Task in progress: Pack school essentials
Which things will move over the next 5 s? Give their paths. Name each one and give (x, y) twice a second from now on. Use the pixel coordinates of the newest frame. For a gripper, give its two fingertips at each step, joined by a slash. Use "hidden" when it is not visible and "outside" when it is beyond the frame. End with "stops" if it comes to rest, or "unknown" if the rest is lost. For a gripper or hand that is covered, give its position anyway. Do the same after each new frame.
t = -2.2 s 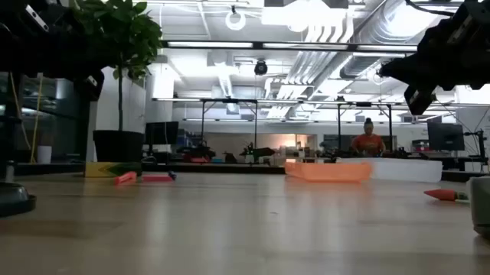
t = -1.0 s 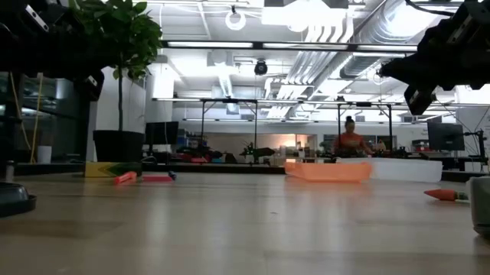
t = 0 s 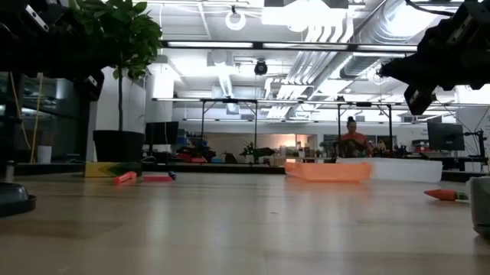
robot's left gripper: (123, 44)/(123, 44) (123, 44)/(123, 44) (123, 44)/(123, 44) (123, 44)/(123, 44) (125, 29)/(125, 29) outside outside stops
robot's right gripper: (382, 72)/(382, 72) (382, 72)/(382, 72) (374, 63)/(374, 63) (373, 9)/(373, 9) (336, 2)/(336, 2) outside outside outside outside (403, 72)/(403, 72) (477, 144)/(482, 147)

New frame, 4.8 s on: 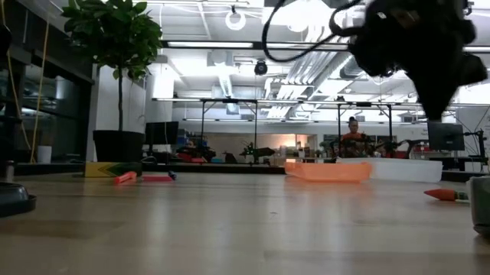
green pencil with red cap eraser: (479, 197) (479, 197) (479, 197) (479, 196) (476, 195) (407, 108) (277, 56) (273, 14) (284, 17) (343, 72) (391, 129)
robot's right gripper: (436, 117)/(437, 118) (470, 173)/(479, 173) (461, 192)/(468, 191) (467, 196)/(469, 195) (472, 190)/(472, 190) (376, 88)/(376, 88) (256, 15)/(256, 15) outside outside (335, 57)/(335, 57) (372, 121)/(372, 121)

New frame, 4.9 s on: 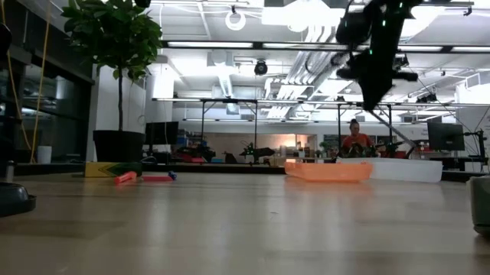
green pencil with red cap eraser: (391, 127) (392, 135) (394, 144) (394, 154) (400, 164) hidden hidden hidden hidden hidden hidden
robot's right gripper: (369, 112)/(369, 112) (378, 138)/(378, 138) (371, 129)/(371, 129) (376, 145)/(376, 145) (379, 157)/(379, 157) (385, 161)/(385, 161) (386, 164)/(386, 164) (387, 164)/(394, 162) (352, 122)/(360, 123) (315, 15)/(314, 27) outside

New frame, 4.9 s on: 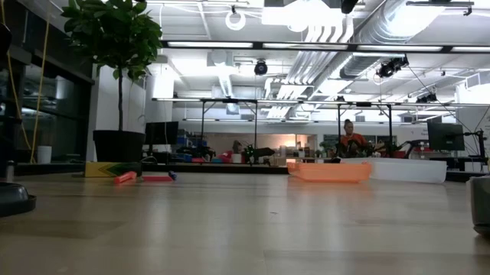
orange highlighter: (126, 178) (126, 178) (126, 178) (126, 178) (126, 178) (125, 178) (121, 177) (104, 166) (146, 76) hidden hidden
robot's left gripper: outside outside outside outside (118, 128)/(133, 125) (114, 159)/(133, 158) (115, 168)/(128, 168) (104, 160)/(106, 160) (150, 76)/(150, 76) outside outside

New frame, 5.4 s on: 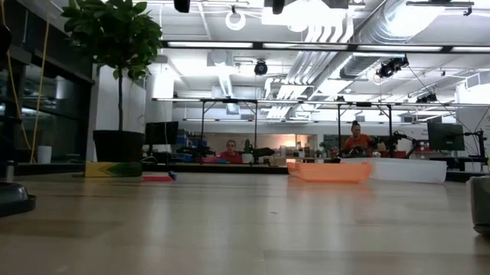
orange highlighter: hidden hidden hidden hidden (321, 3) (325, 4) (330, 4) (357, 70) (377, 130) (387, 160) hidden
robot's right gripper: outside outside outside outside outside outside outside (360, 76)/(361, 77) (373, 148)/(374, 148) (384, 171)/(385, 171) (391, 172)/(393, 172)

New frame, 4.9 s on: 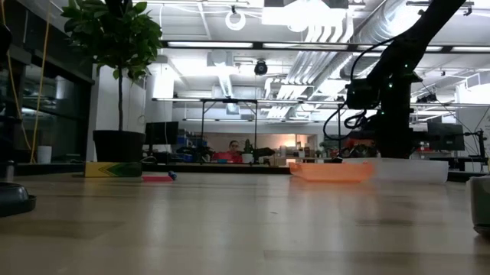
pink eraser: (157, 179) (157, 179) (157, 179) (157, 179) (157, 179) (157, 179) (157, 179) (157, 179) (157, 179) (147, 179) (144, 179)
robot's left gripper: outside outside outside outside outside (177, 28)/(182, 14) (169, 130)/(183, 125) (174, 162)/(189, 157) (170, 168)/(183, 164) (174, 166)/(175, 166) (180, 143)/(180, 143)
robot's right gripper: (391, 172)/(393, 172) (389, 172)/(397, 172) (356, 130)/(365, 132) (326, 10)/(326, 23) outside outside outside outside outside outside/(328, 2) outside/(328, 3)

